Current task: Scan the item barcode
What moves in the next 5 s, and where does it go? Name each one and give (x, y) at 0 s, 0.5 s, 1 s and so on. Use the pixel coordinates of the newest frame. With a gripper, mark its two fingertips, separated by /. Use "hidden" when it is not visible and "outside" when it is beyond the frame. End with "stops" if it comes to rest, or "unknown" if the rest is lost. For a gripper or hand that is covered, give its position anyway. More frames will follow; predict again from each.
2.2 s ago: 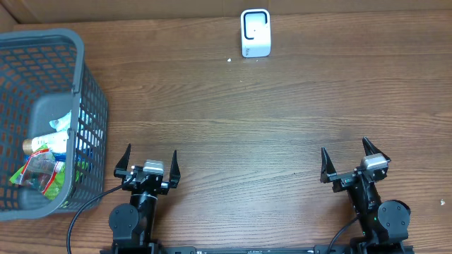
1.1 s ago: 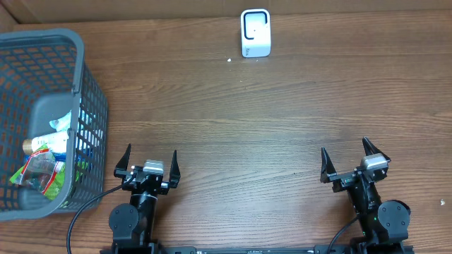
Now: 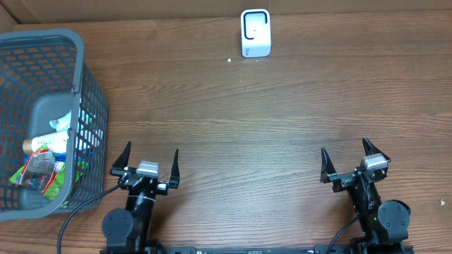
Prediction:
green snack bag: (45, 171) (45, 171) hidden hidden hidden (45, 171) (45, 171) (46, 172) (49, 173) (53, 175) (58, 174)
robot's left gripper: (133, 143)/(173, 150) (123, 123)/(168, 131) (116, 94)/(163, 101) (114, 85)/(160, 82) outside/(32, 103) outside/(22, 128) (23, 186)/(41, 152) (41, 189)/(57, 159) (51, 187)/(60, 170) (59, 185)/(59, 185) (42, 148)/(42, 148)

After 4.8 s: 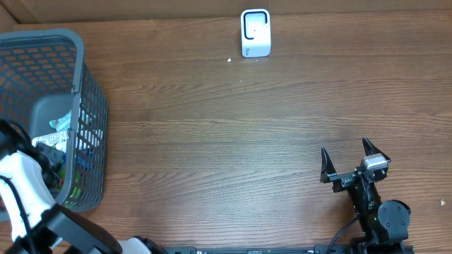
green snack bag: (55, 175) (62, 173) (62, 175) (60, 177) (59, 178) (62, 176) (62, 176) (59, 176) (56, 176) (49, 168) (45, 125)
robot's left gripper: (52, 170)/(52, 170) (33, 155)/(42, 141) (53, 189)/(61, 172) (64, 192)/(67, 184) (64, 182)/(64, 182) (23, 130)/(23, 129) (42, 190)/(51, 162) (59, 202)/(66, 178) (60, 189)/(60, 188) (65, 176)/(66, 175) (39, 120)/(39, 120)

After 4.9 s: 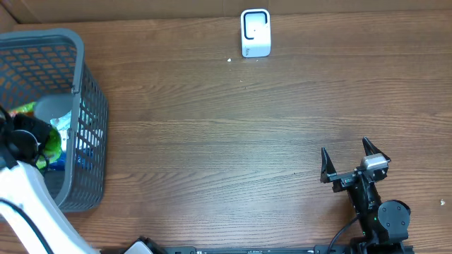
green snack bag: (35, 136) (85, 81) (183, 97) (225, 122) (230, 128) stops
blue wrapped bar: (56, 161) (56, 161) (56, 161) (56, 161) (56, 161) (56, 161) (56, 161) (56, 161) (58, 161) (60, 162) (40, 130)
robot's left gripper: (37, 131)/(37, 130) (84, 71)/(84, 71) (201, 102)/(201, 102) (218, 124)/(234, 123) (192, 78)/(217, 75) (31, 117)/(55, 89) (28, 157)/(42, 129) (62, 178)/(72, 151) (66, 179)/(75, 154) (69, 166)/(70, 165) (50, 137)/(50, 137)

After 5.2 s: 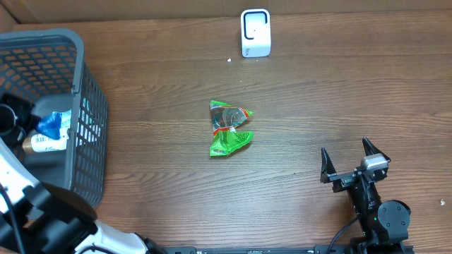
blue wrapped bar: (34, 120) (117, 112) (175, 111) (182, 123) (189, 135) stops
robot's left gripper: (36, 118)/(36, 118) (120, 82)/(120, 82) (180, 121)/(180, 121) (190, 136)/(191, 136) (177, 120)/(198, 124) (92, 80)/(129, 65) (13, 134)/(32, 97) (59, 149)/(70, 120) (68, 158)/(80, 133) (73, 145)/(74, 144) (75, 136)/(75, 135)

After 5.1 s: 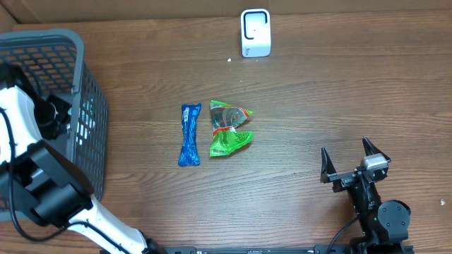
white tube with gold cap: (59, 130) (97, 119) (134, 109) (172, 99) (171, 115) (165, 122) stops
light teal packet: (73, 115) (80, 115) (86, 116) (93, 116) (93, 116) (93, 116) (93, 116) (93, 116) hidden hidden (89, 116)
grey plastic basket: (41, 123) (46, 124) (52, 125) (57, 126) (57, 126) (57, 126) (57, 126) (57, 126) (54, 126) stops
robot's left gripper: (70, 124)/(71, 123) (63, 71)/(63, 71) (109, 68)/(110, 68) (175, 116)/(176, 116) (176, 133)/(176, 133) (161, 131)/(166, 132) (151, 125)/(173, 127) (138, 106)/(162, 106) (123, 107)/(146, 107) (141, 75)/(166, 78) (59, 45)/(99, 29)

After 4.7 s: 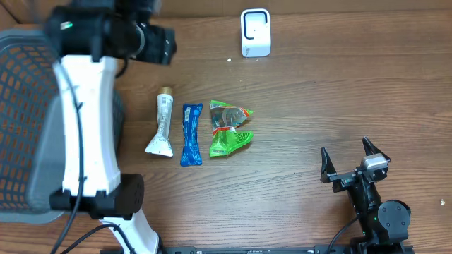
light teal packet: hidden (89, 116) (89, 116) (89, 116) (90, 117) (90, 117) (90, 119) (74, 107) (107, 53) (238, 78) (287, 116)
robot's left gripper: (137, 41)/(171, 46) (10, 72)/(42, 42) (37, 108)/(56, 79) (67, 125)/(81, 100) (82, 131)/(94, 109) (87, 128)/(94, 114) (91, 125)/(92, 124) (69, 110)/(69, 109) (80, 51)/(80, 51) (251, 74)/(251, 74) (287, 120)/(287, 120)

